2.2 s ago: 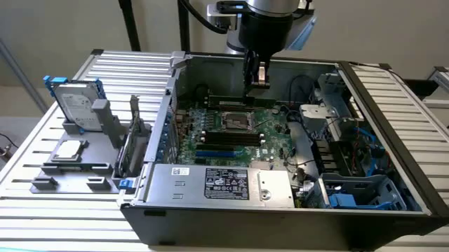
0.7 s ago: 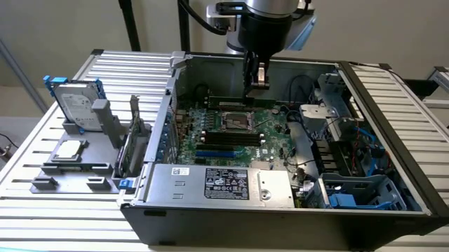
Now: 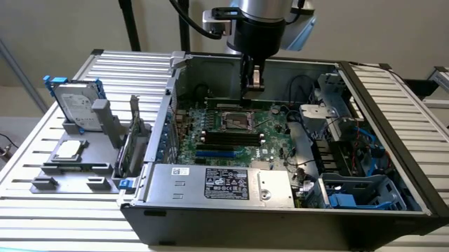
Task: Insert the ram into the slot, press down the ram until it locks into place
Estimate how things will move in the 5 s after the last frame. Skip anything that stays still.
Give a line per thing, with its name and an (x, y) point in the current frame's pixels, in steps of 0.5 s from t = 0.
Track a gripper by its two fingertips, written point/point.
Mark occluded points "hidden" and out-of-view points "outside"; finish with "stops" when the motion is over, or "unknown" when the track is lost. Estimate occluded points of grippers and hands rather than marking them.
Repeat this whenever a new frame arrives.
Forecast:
green RAM stick: (239, 106) (238, 107) (238, 109) (237, 112) (237, 114) (236, 117) (236, 119) (235, 122) (235, 125) (235, 127) (235, 130)
gripper: (245, 103)/(245, 104) (244, 105)/(244, 106) (243, 108)/(243, 109) (243, 111)/(243, 112) (242, 115)/(242, 116) (241, 118)/(241, 119) (240, 121)/(240, 122) (239, 124)/(239, 125) (239, 126)/(239, 127) stops

